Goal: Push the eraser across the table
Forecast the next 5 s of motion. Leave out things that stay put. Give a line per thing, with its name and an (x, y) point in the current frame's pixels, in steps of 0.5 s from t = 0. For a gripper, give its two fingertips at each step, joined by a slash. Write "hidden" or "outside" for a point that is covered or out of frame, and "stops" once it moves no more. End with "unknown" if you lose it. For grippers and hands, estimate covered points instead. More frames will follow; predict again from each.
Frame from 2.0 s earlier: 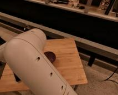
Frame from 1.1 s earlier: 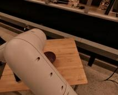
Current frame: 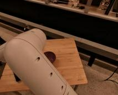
robot's right gripper: (21, 60)/(21, 60) (21, 60)/(21, 60) (21, 60)/(21, 60) (21, 60)/(21, 60) (21, 60)/(21, 60) (21, 60)/(21, 60) (21, 60)/(21, 60) (23, 65)/(23, 64) (22, 68)/(22, 67) (5, 68)/(4, 68) (18, 69)/(18, 68)

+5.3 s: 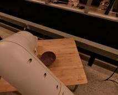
black eraser: hidden hidden (17, 75) (14, 77) (14, 77) (14, 78) (13, 79) (12, 81) (10, 83) (8, 84) hidden
robot's right gripper: (20, 70)/(19, 69) (26, 72)/(26, 71) (21, 70)/(21, 69) (15, 72)/(15, 71) (18, 74)/(18, 73) (17, 72)/(17, 72) (12, 76)/(12, 75) (7, 87)/(6, 86) (18, 84)/(18, 83) (11, 78)/(11, 77) (13, 81)/(13, 81)

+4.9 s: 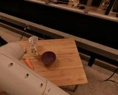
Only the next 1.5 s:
robot's right gripper: (13, 80)/(13, 79) (11, 83)/(11, 83) (8, 82)/(8, 81) (5, 77)/(5, 76)

